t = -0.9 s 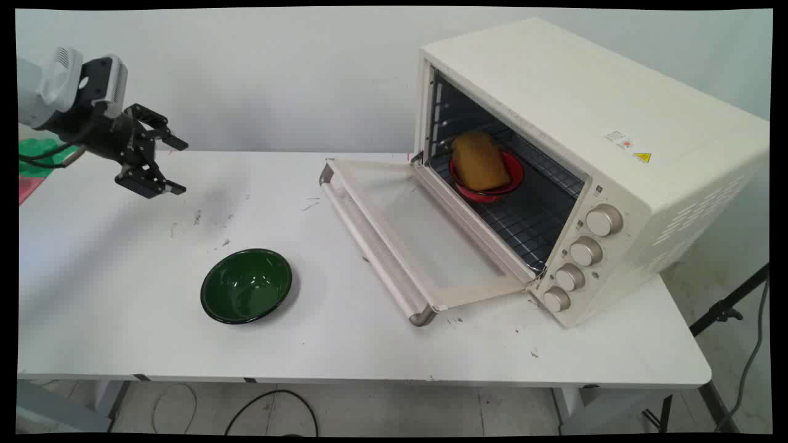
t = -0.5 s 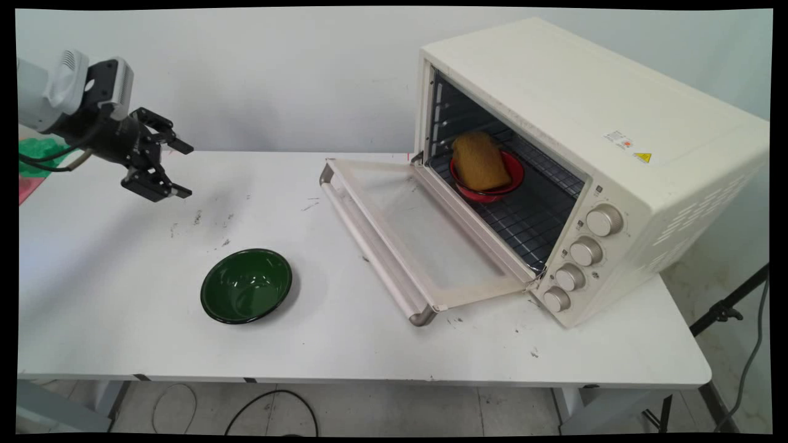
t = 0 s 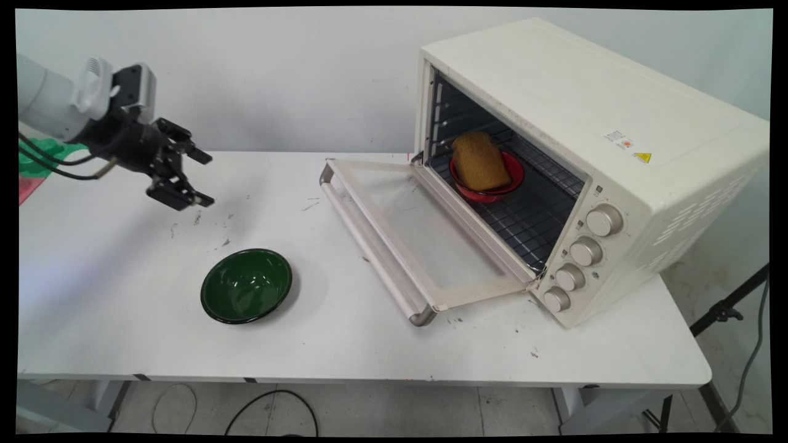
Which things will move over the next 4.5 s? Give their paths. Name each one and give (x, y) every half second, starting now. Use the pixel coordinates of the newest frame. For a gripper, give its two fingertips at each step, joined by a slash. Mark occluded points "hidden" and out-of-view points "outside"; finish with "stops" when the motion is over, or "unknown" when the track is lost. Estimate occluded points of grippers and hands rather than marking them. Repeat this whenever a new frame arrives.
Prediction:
glass oven door with handle: (419, 234) (419, 234) (419, 234) (419, 234) (419, 234) (419, 234) (423, 226) (436, 211) (460, 191) (485, 174)
robot gripper: (211, 159)/(213, 202) (246, 180)/(256, 218) (284, 218)/(288, 229) (314, 237)/(315, 242) (339, 241)/(339, 245) (363, 241)/(363, 245) (381, 229)/(381, 233) (394, 207)/(394, 210) (409, 181)/(408, 185) (421, 160)/(420, 165)

